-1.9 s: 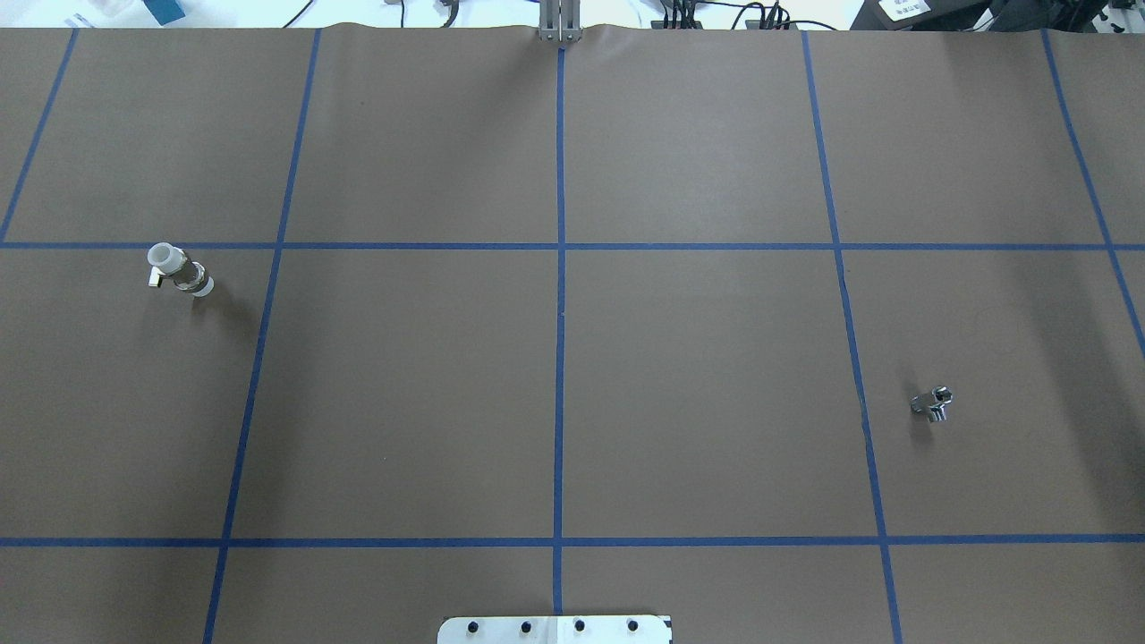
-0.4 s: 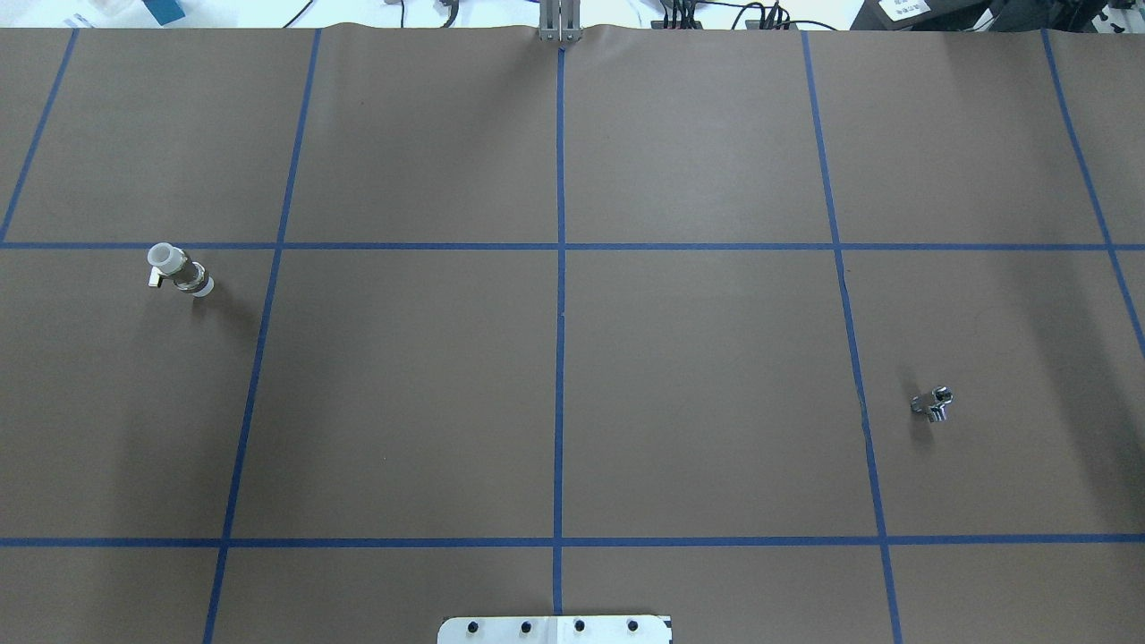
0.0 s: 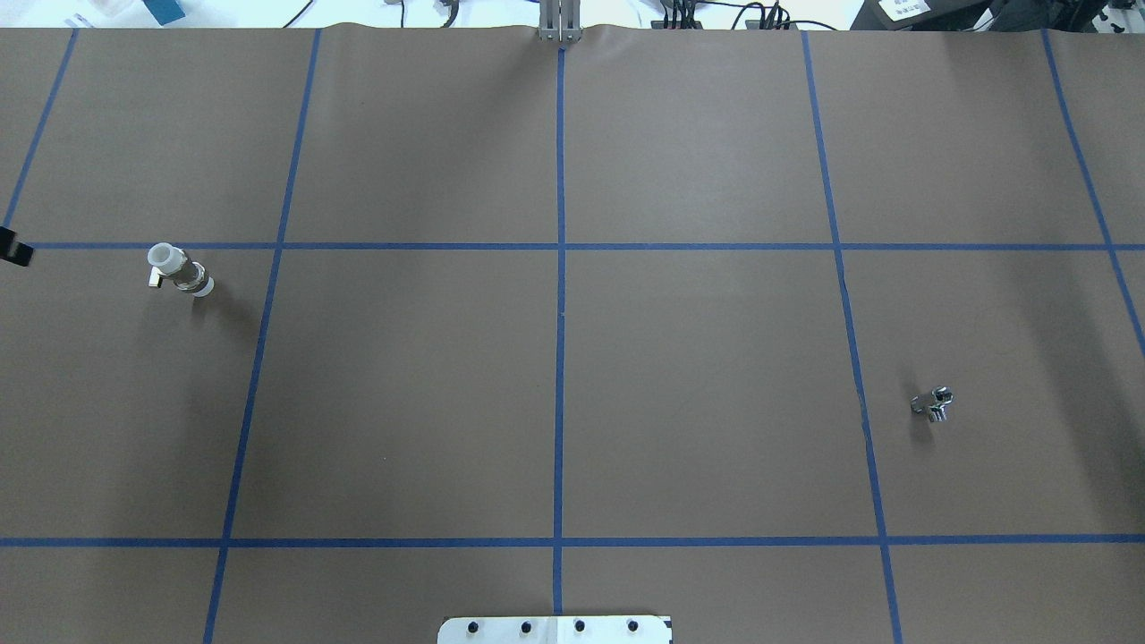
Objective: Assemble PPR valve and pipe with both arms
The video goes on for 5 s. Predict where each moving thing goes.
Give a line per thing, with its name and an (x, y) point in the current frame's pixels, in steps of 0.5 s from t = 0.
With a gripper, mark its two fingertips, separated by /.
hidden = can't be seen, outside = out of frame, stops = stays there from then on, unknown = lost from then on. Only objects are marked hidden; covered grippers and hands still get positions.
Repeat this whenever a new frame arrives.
white PPR valve: (181, 270) (181, 270) (181, 270) (181, 270) (183, 269) (204, 259) (247, 257) (404, 296) (521, 311) (555, 328) (557, 333)
robot's left gripper: outside/(26, 256) (85, 261)/(149, 274) (137, 246)/(200, 257) (154, 263)/(215, 274) (161, 268)/(214, 278) (177, 270)/(207, 276) (217, 247)/(250, 251) (391, 296)/(425, 295) (513, 313)/(547, 310) (540, 330)/(574, 327) (543, 336)/(577, 333)

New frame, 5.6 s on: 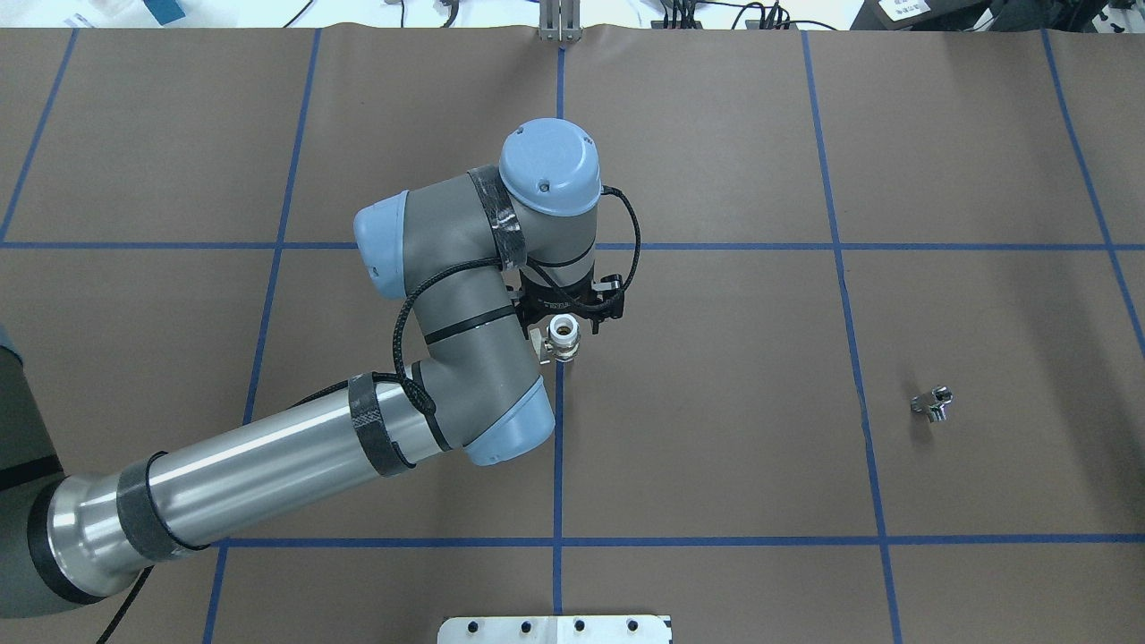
robot's left gripper: (531, 333)/(592, 329) (502, 303)/(577, 297) (327, 261)/(405, 271) (111, 187)/(183, 215) outside/(23, 206) stops
robot's right gripper: outside outside outside (1130, 245)/outside (1023, 282)/(1097, 286) (936, 333)/(1006, 336) (915, 367)/(984, 369) (909, 386)/(975, 388) (915, 396)/(958, 396) (918, 398)/(950, 399) (917, 397)/(936, 397)

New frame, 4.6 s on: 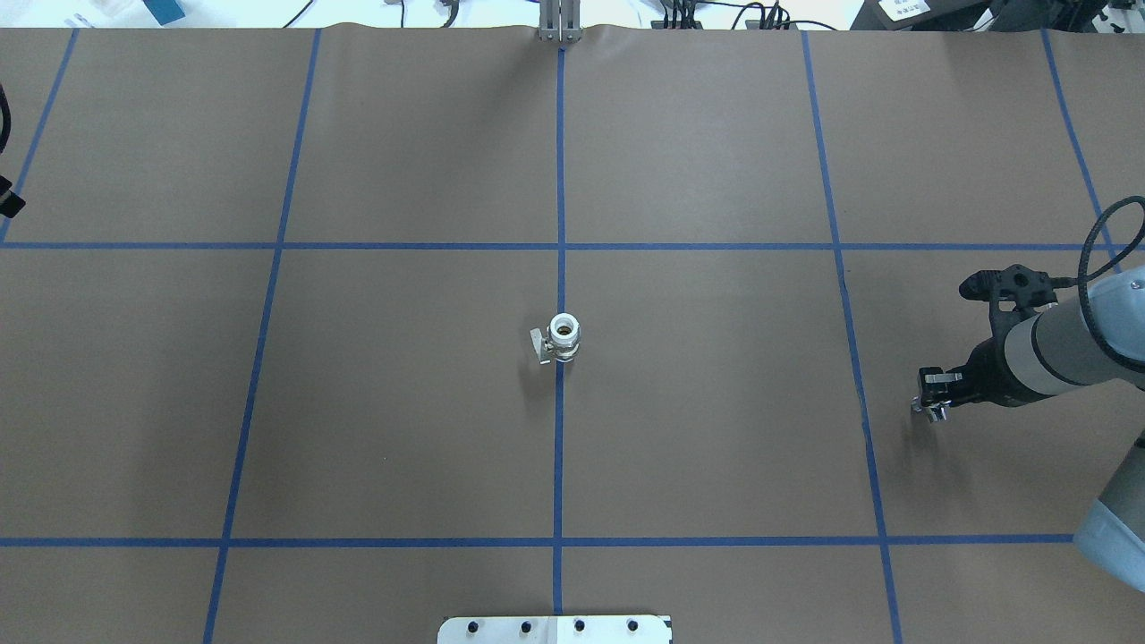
chrome pipe fitting: (932, 404) (913, 394) (841, 342) (749, 313) (657, 283) (598, 284) (566, 310) (562, 314) stops
robot's left gripper: outside/(18, 210) outside/(14, 211) outside outside stops
robot's right gripper: (919, 399)/(949, 399) (911, 394)/(930, 395) (831, 334)/(851, 336) (743, 283)/(764, 287) (648, 264)/(669, 271) (569, 279)/(590, 287) (551, 309)/(571, 316) stops

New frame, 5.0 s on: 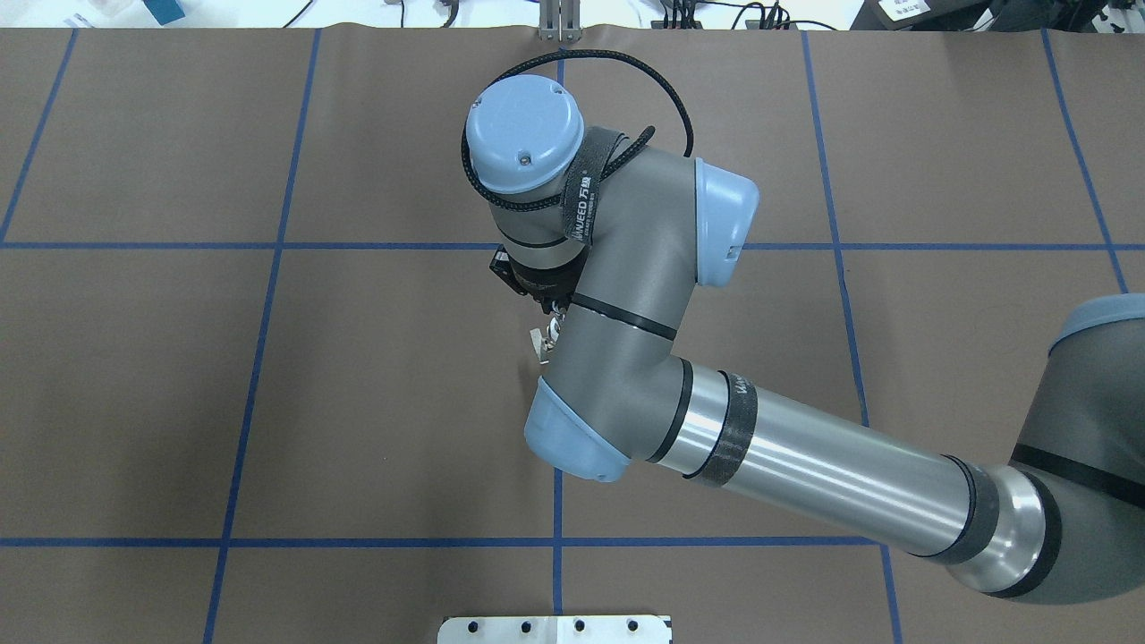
robot's right gripper: (551, 309)/(571, 316) (551, 312)/(571, 319) (551, 312)/(571, 319) (548, 311)/(569, 318) (548, 311)/(568, 318) (552, 313)/(572, 319) (551, 312)/(571, 319) (552, 312)/(574, 320) (534, 304)/(591, 323) (528, 266)/(603, 290) (623, 165)/(706, 186)

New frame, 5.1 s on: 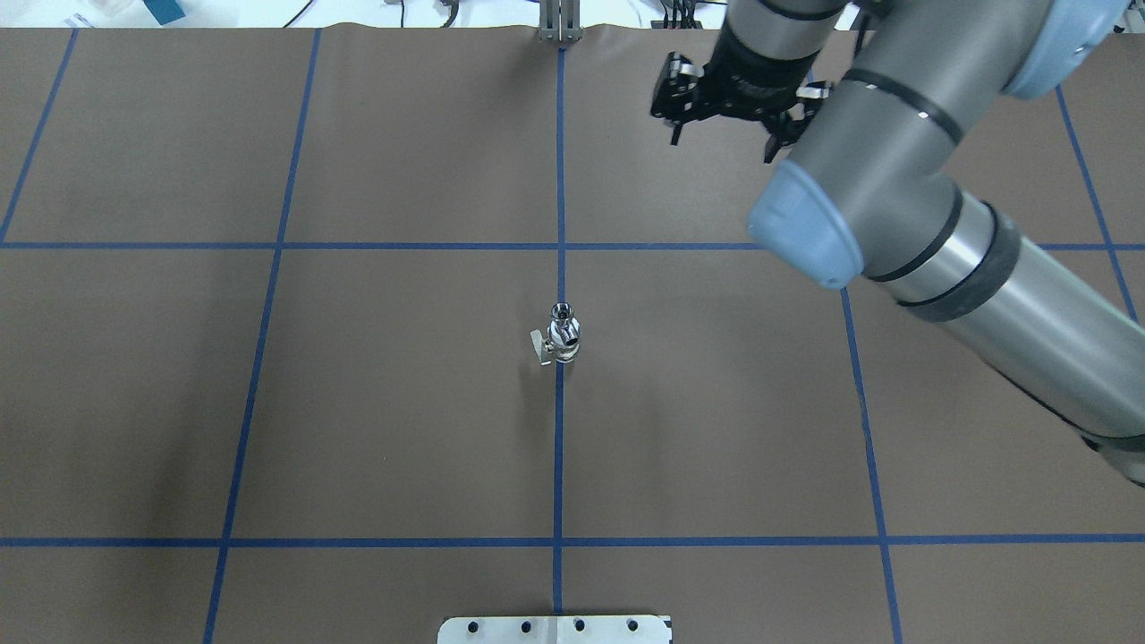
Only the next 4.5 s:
robot's right gripper: (681, 140)/(765, 155) (907, 117)/(988, 111) (1090, 189)/outside outside outside outside stops

